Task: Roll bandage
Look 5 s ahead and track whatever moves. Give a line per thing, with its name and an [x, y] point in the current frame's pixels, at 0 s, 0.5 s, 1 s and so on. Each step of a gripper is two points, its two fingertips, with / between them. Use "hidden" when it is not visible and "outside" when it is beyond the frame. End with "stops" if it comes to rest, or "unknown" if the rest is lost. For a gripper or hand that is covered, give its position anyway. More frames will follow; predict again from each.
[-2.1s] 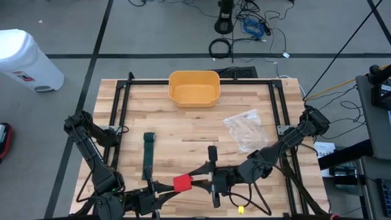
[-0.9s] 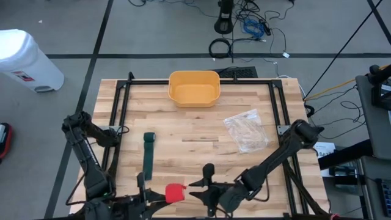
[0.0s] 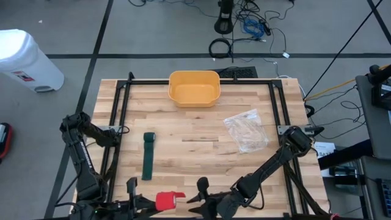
red bandage roll: [166, 200] [166, 200] [165, 202] [168, 203] [171, 203] [172, 203] [172, 202] [173, 202] stops
robot's left gripper: [163, 206]/[164, 209] [163, 207]/[163, 210] [162, 208]/[162, 211] [162, 217]/[162, 219] [165, 213]/[165, 216] [170, 208]/[170, 211] [170, 208]/[170, 210] [170, 208]/[170, 211] [173, 205]/[173, 207] [173, 205]/[173, 207] [165, 208]/[165, 219]
robot's right gripper: [188, 209]/[187, 202] [188, 219]/[186, 213] [188, 206]/[189, 198] [186, 207]/[185, 198] [185, 205]/[184, 196] [183, 203]/[182, 194] [182, 199]/[181, 190] [182, 203]/[181, 194] [180, 199]/[179, 191] [179, 194]/[179, 193] [179, 195]/[179, 194]

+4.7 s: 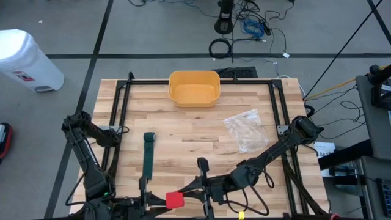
robot's left gripper: [173, 204]/[173, 208] [160, 202]/[161, 213] [165, 188]/[168, 199] [165, 188]/[168, 199] [168, 188]/[170, 199] [169, 191]/[170, 197] [171, 191]/[171, 193] stops
robot's right gripper: [179, 194]/[179, 193] [179, 195]/[179, 194] [179, 195]/[179, 194] [179, 195]/[179, 194] [179, 195]/[179, 194] [179, 195]/[179, 193] [179, 195]/[179, 194] [180, 195]/[180, 190] [194, 193]/[194, 185] [197, 201]/[198, 194] [187, 190]/[188, 184]

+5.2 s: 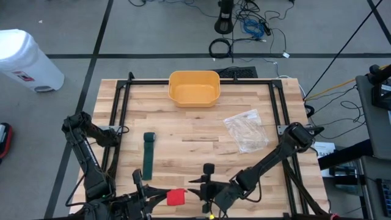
robot's right gripper: [188, 188]/[189, 182] [193, 198]/[191, 193] [190, 193]/[189, 193] [182, 191]/[181, 194] [187, 191]/[184, 195] [190, 194]/[187, 200] [185, 186]/[182, 191] [189, 183]/[182, 193] [186, 186]/[181, 197] [181, 189]/[178, 198] [179, 193]/[178, 195]

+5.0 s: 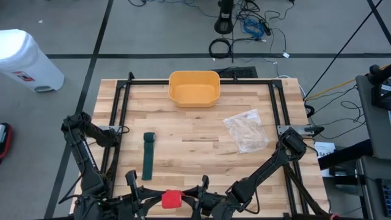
red bandage roll: [172, 199] [173, 198] [180, 199] [181, 198] [181, 198] [181, 199] [181, 199] [180, 202] [178, 204] [176, 205] [173, 209]
robot's left gripper: [166, 193]/[167, 195] [166, 193]/[167, 195] [171, 187]/[172, 189] [173, 184]/[174, 186] [173, 184]/[174, 186] [174, 183]/[174, 185] [174, 184]/[174, 186] [173, 188]/[174, 190] [172, 193]/[172, 195] [171, 189]/[172, 191] [169, 204]/[169, 206]
robot's right gripper: [179, 193]/[178, 195] [180, 203]/[180, 203] [184, 219]/[184, 219] outside outside outside outside outside outside [179, 219]/[179, 219] [180, 203]/[180, 203]

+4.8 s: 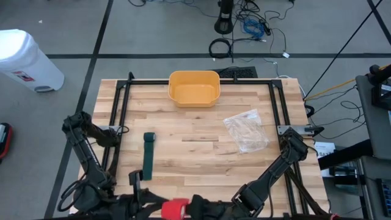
red bandage roll: [173, 209] [173, 210] [172, 206] [184, 195] [185, 196] [186, 197] [187, 198] [188, 199] [187, 197] [185, 194] [184, 192]
robot's left gripper: [170, 201]/[170, 203] [168, 206]/[168, 209] [166, 199]/[167, 201] [176, 181]/[177, 183] [178, 181]/[179, 183] [179, 183]/[180, 185] [181, 182]/[182, 183] [184, 185]/[184, 187] [184, 186]/[184, 188] [185, 195]/[185, 197] [183, 197]/[184, 199]
robot's right gripper: [180, 209]/[180, 209] [179, 198]/[179, 198] [182, 199]/[182, 199] [185, 219]/[185, 219] outside outside outside outside outside [187, 206]/[187, 206] [180, 172]/[180, 172]

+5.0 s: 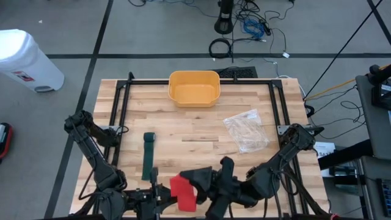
red bandage roll: [184, 192] [181, 193] [179, 194] [176, 195] [177, 196] [180, 192] [176, 207] [174, 218] stops
robot's left gripper: [183, 197]/[184, 199] [176, 203]/[176, 205] [170, 211]/[170, 213] [170, 211]/[170, 213] [170, 211]/[170, 213] [169, 212]/[169, 214] [168, 213]/[168, 215] [168, 218]/[168, 219] [169, 216]/[168, 218] stops
robot's right gripper: [180, 172]/[180, 172] [180, 167]/[180, 167] [176, 164]/[176, 164] [179, 163]/[179, 163] [181, 167]/[181, 165] [185, 160]/[187, 153] [199, 141]/[201, 131] [198, 155]/[198, 139] [207, 192]/[204, 178] [196, 196]/[191, 198] [195, 213]/[190, 218]

